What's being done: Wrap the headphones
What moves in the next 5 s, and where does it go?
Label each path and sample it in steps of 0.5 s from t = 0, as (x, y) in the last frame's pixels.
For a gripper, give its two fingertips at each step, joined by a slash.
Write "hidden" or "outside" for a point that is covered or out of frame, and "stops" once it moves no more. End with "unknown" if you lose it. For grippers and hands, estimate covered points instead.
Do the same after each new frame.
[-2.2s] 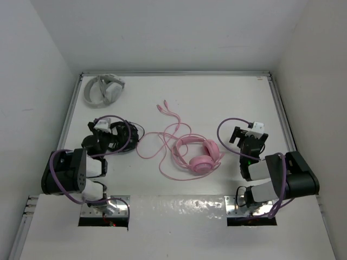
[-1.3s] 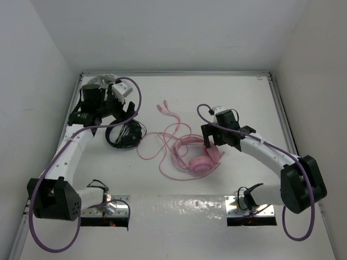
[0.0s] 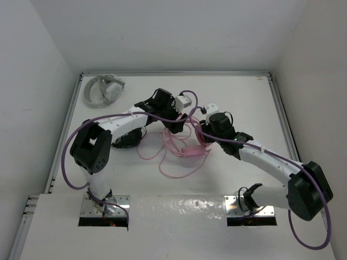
pink headphones with cable: (186, 140) (176, 112) (172, 90) (173, 83) (172, 93) (174, 106) (180, 107) (187, 60) (182, 40) (178, 35) (173, 46)
robot's left gripper: (175, 120)/(182, 129) (167, 110)/(168, 110) (155, 69)/(156, 69) (153, 66)/(154, 66) (153, 78)/(154, 78) (160, 91)/(160, 91) (170, 86)/(171, 87) (168, 40)/(169, 40) (153, 26)/(154, 26) (150, 27)/(150, 27) (145, 33)/(146, 33)
robot's right gripper: (204, 132)/(209, 130) (195, 111)/(213, 101) (187, 124)/(203, 114) (191, 117)/(207, 111) (213, 93)/(213, 93) (210, 70)/(210, 70) (189, 85)/(199, 80) (183, 110)/(192, 106) (201, 109)/(214, 106) (174, 113)/(184, 107) (165, 124)/(165, 124)

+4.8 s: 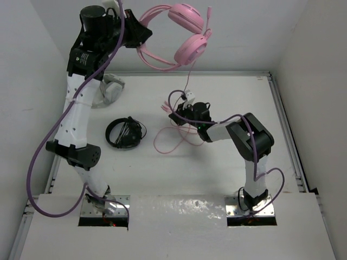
pink headphones with cable: (176, 38) (168, 64) (172, 109) (172, 111) (175, 106) (180, 113) (191, 87) (184, 61) (176, 40) (158, 24) (141, 47)
robot's left gripper: (147, 31)/(148, 31) (147, 60)/(148, 60) (152, 98)/(153, 98) (158, 89)/(159, 89) (159, 80)/(160, 81) (169, 93)/(170, 94) (176, 63)/(176, 64) (165, 47)/(165, 47) (158, 27)/(158, 28) (131, 13)/(131, 13) (111, 35)/(111, 36)
robot's right gripper: (170, 115)/(170, 115) (152, 138)/(152, 138) (192, 93)/(192, 93) (218, 74)/(218, 74) (217, 58)/(217, 58) (204, 82)/(205, 81) (184, 106)/(191, 101) (172, 109)/(181, 105) (163, 111)/(170, 108) (168, 129)/(168, 129) (173, 127)/(173, 127)

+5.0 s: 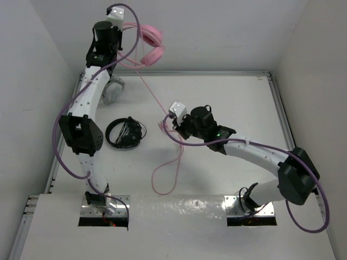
pink headphones with cable: (141, 45) (144, 75) (163, 106) (172, 99) (182, 69) (168, 48) (162, 43) (141, 42) (143, 90) (166, 96) (182, 73)
robot's left gripper: (111, 35)/(111, 36) (124, 54)/(124, 54) (149, 83)/(149, 84) (158, 76)/(159, 77) (165, 49)/(165, 49) (145, 30)/(146, 31) (136, 21)/(136, 21) (112, 34)/(113, 34) (130, 72)/(130, 72) (151, 76)/(152, 76) (165, 50)/(165, 50)
robot's right gripper: (173, 127)/(173, 127) (191, 96)/(191, 96) (210, 49)/(210, 49) (204, 65)/(205, 65) (173, 98)/(179, 94) (180, 102)/(189, 97) (188, 113)/(188, 113) (170, 133)/(170, 133) (202, 65)/(202, 65) (215, 46)/(215, 46) (191, 93)/(195, 91)

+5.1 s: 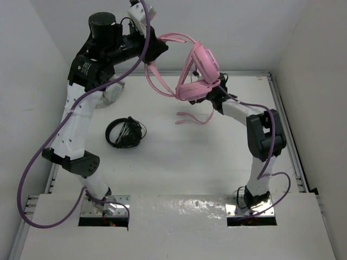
pink headphones with cable: (186, 68) (181, 57) (166, 38) (148, 45) (163, 82) (174, 102) (185, 96) (196, 80) (191, 67) (165, 57) (162, 72)
robot's left gripper: (166, 45)/(166, 45) (157, 35)/(158, 35) (139, 21)/(140, 21) (117, 33)/(117, 33) (144, 56)/(145, 57) (158, 82)/(159, 82) (172, 61)/(173, 62) (178, 56)/(179, 57) (173, 45)/(174, 45) (143, 43)/(143, 43) (140, 61)/(140, 61)
robot's right gripper: (186, 96)/(193, 92) (192, 103)/(203, 98) (199, 116)/(200, 116) (177, 120)/(177, 120) (210, 54)/(210, 54) (220, 37)/(221, 37) (200, 83)/(203, 81) (185, 91)/(193, 86) (192, 101)/(193, 100) (177, 128)/(178, 127) (170, 129)/(171, 128)

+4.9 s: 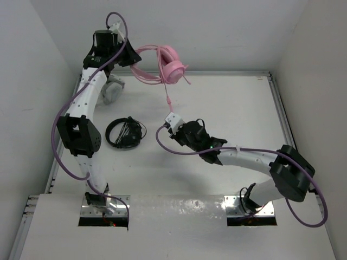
pink headphones with cable: (160, 65) (174, 113) (175, 124) (180, 125) stops
robot's left gripper: (139, 58)/(140, 58) (161, 96)/(162, 97) (163, 109)/(164, 109) (167, 112)/(168, 112) (164, 109)/(173, 112) (159, 101)/(171, 106) (157, 103)/(167, 106) (161, 113)/(163, 114) stops
robot's right gripper: (173, 130)/(174, 129) (175, 91)/(176, 90) (191, 98)/(197, 95) (203, 99)/(215, 95) (205, 104)/(218, 99) (205, 155)/(213, 140) (201, 156)/(202, 153) (194, 155)/(194, 155) (174, 119)/(174, 119) (182, 105)/(182, 104) (186, 113)/(191, 101)

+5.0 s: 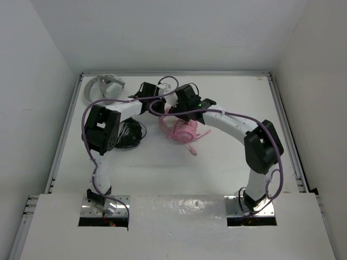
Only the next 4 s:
pink headphones with cable: (180, 125) (189, 138) (183, 132) (183, 132) stops
robot's left gripper: (163, 113)/(163, 113) (174, 119)/(174, 119) (169, 117)/(169, 117) (169, 117)/(169, 117) (169, 117)/(169, 117) (168, 116)/(168, 117) (167, 116)/(168, 116) (162, 114)/(168, 117) (142, 65)/(159, 72)
robot's right gripper: (186, 111)/(192, 99) (192, 136)/(202, 128) (195, 141)/(203, 135) (191, 158)/(197, 152) (188, 159)/(188, 159) (187, 120)/(187, 120) (201, 113)/(207, 107) (216, 111)/(234, 105) (238, 113)/(256, 118)

